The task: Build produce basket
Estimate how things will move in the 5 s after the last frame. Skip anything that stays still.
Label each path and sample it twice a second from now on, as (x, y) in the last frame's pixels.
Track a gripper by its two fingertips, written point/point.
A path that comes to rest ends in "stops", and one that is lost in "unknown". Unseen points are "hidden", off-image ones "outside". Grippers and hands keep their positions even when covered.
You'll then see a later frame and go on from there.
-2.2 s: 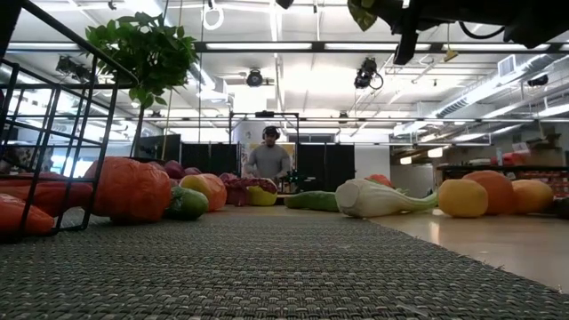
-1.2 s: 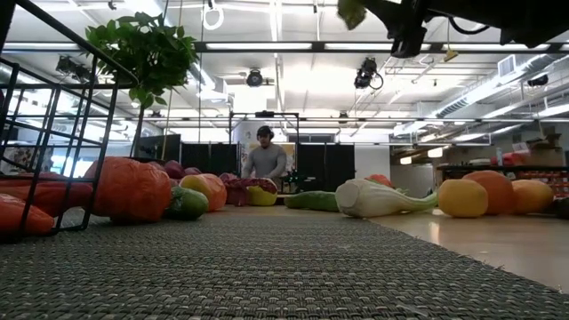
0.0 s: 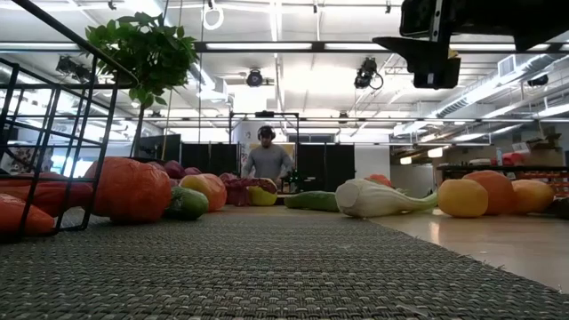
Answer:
robot's right gripper: outside/(374, 41) outside/(360, 37) outside/(388, 48) (525, 31)/(514, 85) outside outside outside outside outside outside/(416, 7) outside

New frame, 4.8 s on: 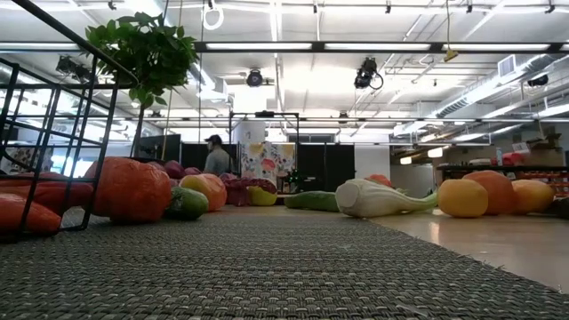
robot's left gripper: outside outside outside outside outside outside outside (90, 37)/(54, 4) (168, 96)/(143, 74) (162, 154)/(134, 144) (152, 188)/(124, 186)
robot's right gripper: outside outside outside outside outside outside outside outside/(478, 24) outside/(518, 27) (472, 16)/(501, 48) (491, 26)/(514, 54)

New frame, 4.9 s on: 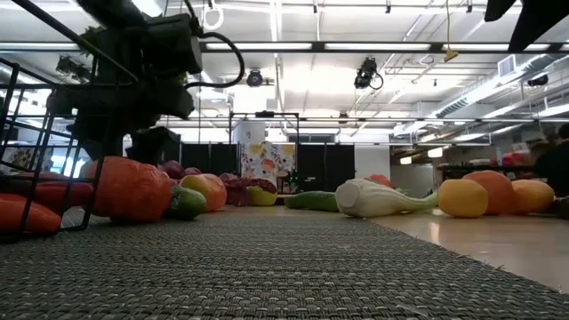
green cucumber: (180, 204) (192, 199) (196, 198) hidden hidden hidden hidden (9, 125) stops
robot's left gripper: (149, 186)/(121, 181) (164, 196)/(139, 196) (151, 197)/(146, 196) (191, 91)/(188, 83) outside outside outside (69, 25)/outside (182, 85)/(205, 66) (204, 114)/(227, 99) (189, 141)/(219, 134)
robot's right gripper: (493, 26)/(516, 54) (491, 30)/(514, 56) (500, 35)/(520, 59) (520, 33)/(538, 58) outside outside outside outside outside (394, 50)/(421, 73) (341, 69)/(361, 88)

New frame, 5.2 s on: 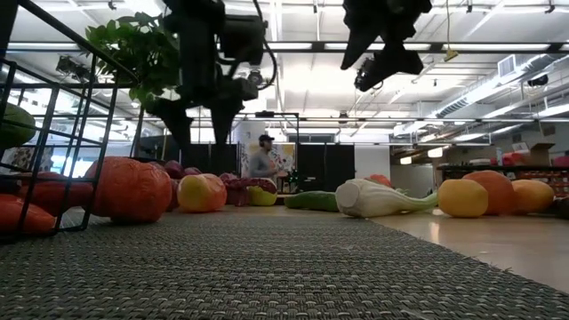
green cucumber: (9, 125) (9, 125) (9, 125) (9, 125) (9, 125) (9, 125) (9, 125) (9, 125) (9, 125) (15, 125) (20, 127)
red-yellow mango: (202, 193) (202, 193) (202, 193) (204, 191) (218, 181) (239, 100) (203, 27) (118, 12) (30, 5) hidden hidden
robot's left gripper: (189, 152)/(222, 148) (202, 171)/(239, 167) (198, 153)/(234, 151) (189, 178)/(224, 183) (195, 188)/(225, 189) (230, 105)/(254, 97) (215, 31)/(226, 6) (121, 12)/outside outside outside outside
robot's right gripper: (345, 69)/(363, 90) (363, 84)/(372, 99) (362, 93)/(370, 105) (362, 94)/(370, 106) (370, 96)/(378, 109) (364, 103)/(373, 112) (375, 127)/(384, 135) (368, 124)/(381, 135) (334, 107)/(350, 121) (328, 120)/(348, 134) (318, 166)/(341, 175)

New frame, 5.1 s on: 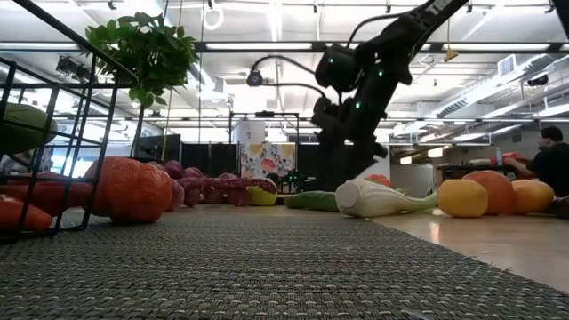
green cucumber: (318, 201) (318, 201) (320, 201) (323, 201) (326, 202) (320, 188) (313, 173) (306, 142) (301, 44) (298, 7) (295, 6)
robot's left gripper: outside outside outside outside outside outside outside outside outside (278, 5)/outside (285, 10)/outside
robot's right gripper: (320, 177)/(343, 183) (317, 186)/(336, 190) (325, 193)/(330, 194) (327, 159)/(328, 159) (315, 170)/(338, 181) (306, 198)/(336, 210) (324, 207)/(333, 210) (316, 137)/(321, 147) (305, 23)/(307, 41) outside/(299, 18) outside/(299, 16)

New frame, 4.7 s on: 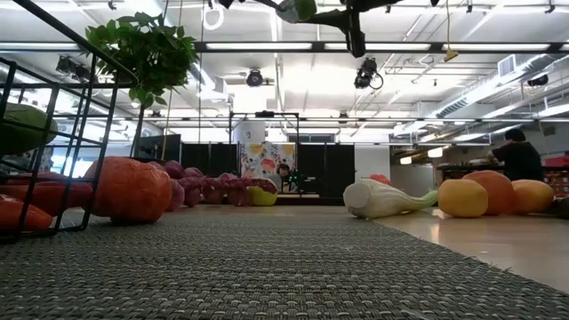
green cucumber: (21, 127) (21, 127) (21, 127) (21, 127) (21, 127) (21, 127) (21, 127) (21, 127) (19, 117) (16, 108) (15, 106)
robot's left gripper: (285, 9)/outside (281, 16)/outside (273, 23)/outside (281, 14)/outside (280, 10)/outside outside outside outside outside outside (157, 30)/outside
robot's right gripper: (295, 1)/(299, 19) outside/(299, 17) outside/(296, 4) outside/(296, 8) outside/(299, 20) (315, 18)/(322, 56) (324, 28)/(333, 66) (389, 87)/(413, 111) (433, 91)/(462, 112) (402, 123)/(430, 137) (461, 164)/(462, 173)

